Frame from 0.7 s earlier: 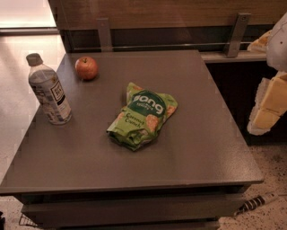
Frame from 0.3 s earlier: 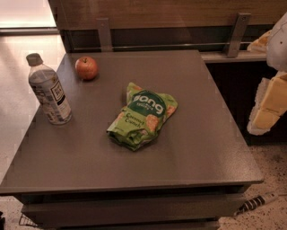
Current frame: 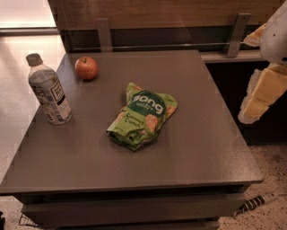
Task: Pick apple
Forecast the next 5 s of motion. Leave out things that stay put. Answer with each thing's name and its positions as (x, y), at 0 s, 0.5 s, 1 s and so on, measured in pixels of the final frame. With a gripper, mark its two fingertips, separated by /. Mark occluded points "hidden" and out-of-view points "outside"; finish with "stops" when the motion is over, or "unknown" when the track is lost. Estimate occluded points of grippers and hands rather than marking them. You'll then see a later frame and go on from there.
robot gripper: (245, 119)/(245, 41) (205, 86)/(220, 20) (178, 71)/(200, 12) (157, 64)/(181, 11) (137, 57)/(163, 10) (114, 63)/(138, 20) (101, 72)/(122, 34) (89, 79)/(110, 45) (80, 81)/(101, 49) (73, 77)/(87, 55) (72, 73)/(81, 57)

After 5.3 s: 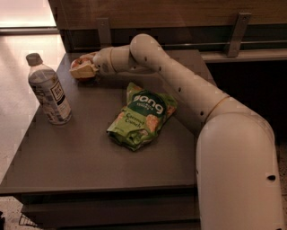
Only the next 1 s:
red apple: (82, 69) (82, 65) (83, 53)
robot gripper: (72, 73)/(80, 58) (71, 69)/(79, 53) (70, 56)/(79, 40)

